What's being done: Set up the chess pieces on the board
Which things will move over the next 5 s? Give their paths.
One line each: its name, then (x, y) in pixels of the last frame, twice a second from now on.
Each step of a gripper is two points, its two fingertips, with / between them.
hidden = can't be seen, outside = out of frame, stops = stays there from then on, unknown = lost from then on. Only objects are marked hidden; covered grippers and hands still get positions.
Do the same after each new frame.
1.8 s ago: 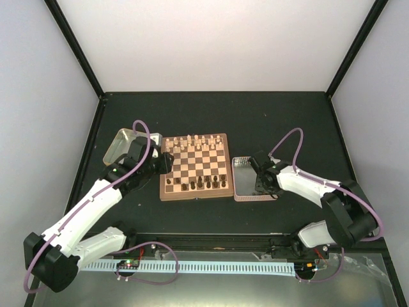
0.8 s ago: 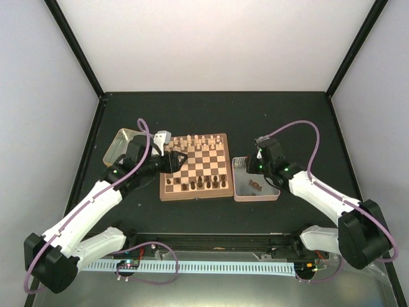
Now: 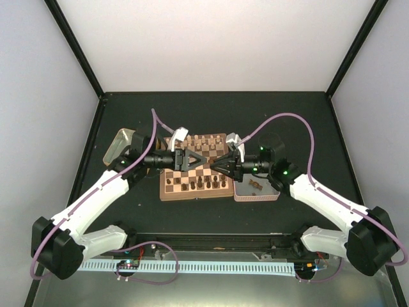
dark chess knight: (212, 162) (209, 167) (200, 166) (180, 166) (172, 187) (176, 187) stops
left gripper: (206, 159)/(206, 162) (208, 165)/(208, 167) (200, 163)/(199, 166) (180, 163)/(179, 166) (173, 184)/(172, 189) (177, 184)/(176, 189) (179, 183)/(176, 191) (177, 171)/(174, 181) (176, 162)/(173, 173) stops
right gripper: (210, 167)/(212, 164) (207, 171)/(209, 168) (208, 172)/(211, 165) (212, 170)/(219, 159) (223, 162)/(220, 155) (226, 162)/(222, 155) (227, 162)/(224, 155) (240, 175)/(245, 171) (250, 185)/(260, 184) (252, 189)/(260, 188) (251, 181)/(255, 180)

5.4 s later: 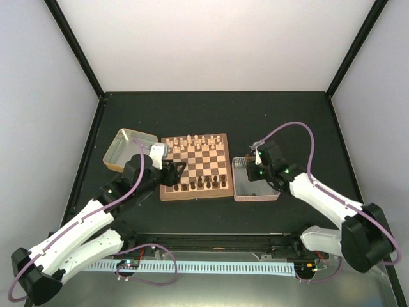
dark chess rook: (248, 157) (228, 156) (214, 166) (211, 164) (205, 153) (202, 146) (201, 143) (199, 144) (192, 145) hidden hidden
dark chess pawn: (248, 162) (229, 162) (216, 169) (213, 166) (208, 155) (205, 148) (204, 146) (204, 146) (202, 146) hidden hidden
left gripper: (186, 163)/(182, 173) (206, 157)/(205, 163) (217, 160)/(215, 164) (214, 157)/(212, 161) (207, 146)/(206, 150) (202, 139)/(201, 143) (201, 136)/(199, 141) (200, 137)/(198, 141) (188, 141)/(187, 146) (148, 151)/(148, 156) (137, 153)/(139, 158)
right gripper: (247, 165)/(249, 161) (227, 168)/(229, 164) (212, 173)/(215, 169) (211, 170)/(213, 167) (208, 159)/(209, 156) (206, 151)/(207, 148) (206, 149)/(208, 145) (205, 149)/(207, 146) (202, 150)/(203, 147) (186, 171)/(190, 170) (180, 182)/(185, 181)

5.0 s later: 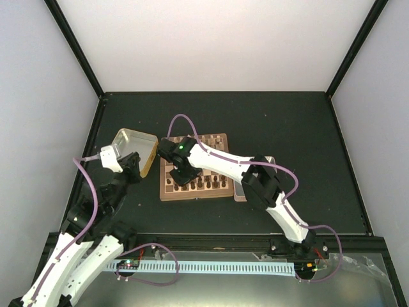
dark chess rook: hidden hidden hidden (144, 161) (172, 160) (183, 160) (184, 160) (186, 160) (190, 168) (191, 173) (186, 171)
left gripper: (137, 153)/(139, 158) (136, 153)/(139, 159) (136, 153)/(139, 159) (141, 155)/(143, 159) (171, 154)/(171, 158) (183, 154)/(182, 159) (184, 155)/(183, 159) (186, 156)/(184, 159) (187, 166)/(187, 170) (188, 172)/(188, 175) (183, 170)/(183, 173)
right gripper: (180, 182)/(185, 181) (180, 182)/(185, 181) (177, 182)/(187, 179) (180, 173)/(187, 170) (185, 167)/(183, 161) (178, 165)/(184, 152) (180, 164)/(185, 155) (182, 164)/(186, 158) (187, 172)/(189, 165) (189, 178)/(190, 169) (191, 185)/(198, 169)

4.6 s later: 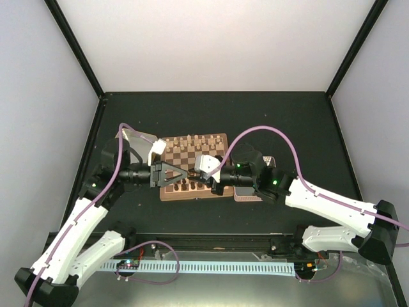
dark chess rook: (191, 173) (185, 171) (173, 183) hidden hidden hidden (168, 187) stops
dark chess pawn: (254, 194) (254, 194) (254, 194) (254, 194) (254, 194) (254, 194) (254, 194) (254, 194) (254, 193) (255, 188) (263, 178)
pink metal tray: (255, 179) (255, 179) (255, 179) (255, 179) (255, 179) (255, 179) (255, 179) (255, 179) (255, 179) (255, 173) (259, 163)
left gripper: (188, 172)/(188, 175) (183, 170)/(182, 173) (174, 182)/(173, 185) (170, 185)/(168, 189) (170, 185)/(168, 189) (171, 184)/(168, 190) (172, 180)/(168, 187) (169, 161)/(166, 169) (171, 160)/(168, 168) (173, 161)/(169, 170) (174, 161)/(171, 170)
right gripper: (189, 178)/(190, 169) (191, 186)/(199, 169) (212, 178)/(209, 164) (220, 175)/(215, 162) (222, 174)/(217, 161) (222, 173)/(218, 159) (225, 173)/(221, 159) (242, 178)/(243, 163) (254, 195)/(258, 184) (260, 194)/(263, 185) (266, 181)/(271, 172)

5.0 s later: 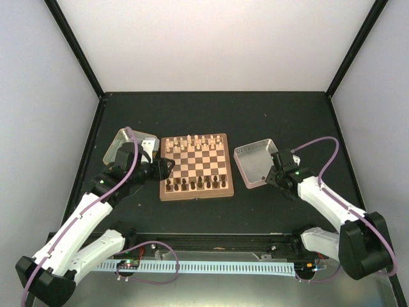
dark chess pawn: (263, 178) (263, 174) (263, 174) (269, 179) (272, 182) (272, 182) (272, 182) (279, 182) (286, 182) stops
pink metal tray: (259, 164) (258, 160) (258, 160) (261, 165) (265, 168) (265, 168) (265, 168) (268, 170) (272, 172) stops
left gripper: (174, 161)/(171, 170) (174, 161)/(171, 170) (172, 160)/(168, 169) (174, 155)/(170, 164) (181, 139)/(177, 149) (180, 130)/(178, 140) (174, 127)/(172, 138) (174, 126)/(171, 137) (173, 126)/(170, 136) (171, 125)/(169, 136) (169, 125)/(167, 136)
right gripper: (267, 182)/(271, 172) (266, 177)/(270, 168) (264, 176)/(269, 167) (268, 180)/(272, 171) (270, 172)/(275, 164) (255, 150)/(269, 157) (251, 143)/(266, 151) (251, 148)/(267, 154) (252, 153)/(268, 157) (259, 162)/(276, 166) (270, 173)/(288, 177)

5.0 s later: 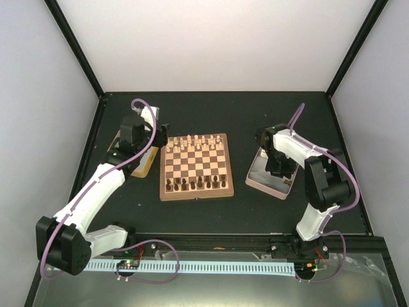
dark chess pawn: (288, 182) (288, 182) (288, 182) (289, 183) (290, 183) (283, 180) (274, 177) (268, 174) stops
pink metal tray: (273, 173) (273, 173) (273, 173) (274, 173) (274, 174) (269, 171) (262, 167) (258, 163) stops
right gripper: (270, 173)/(288, 177) (270, 174)/(287, 178) (270, 175)/(287, 178) (270, 175)/(288, 176) (271, 175)/(289, 175) (262, 166)/(280, 166) (251, 155)/(269, 155) (248, 150)/(267, 150) (256, 163)/(273, 161) (261, 170)/(274, 167) (264, 172)/(272, 169)

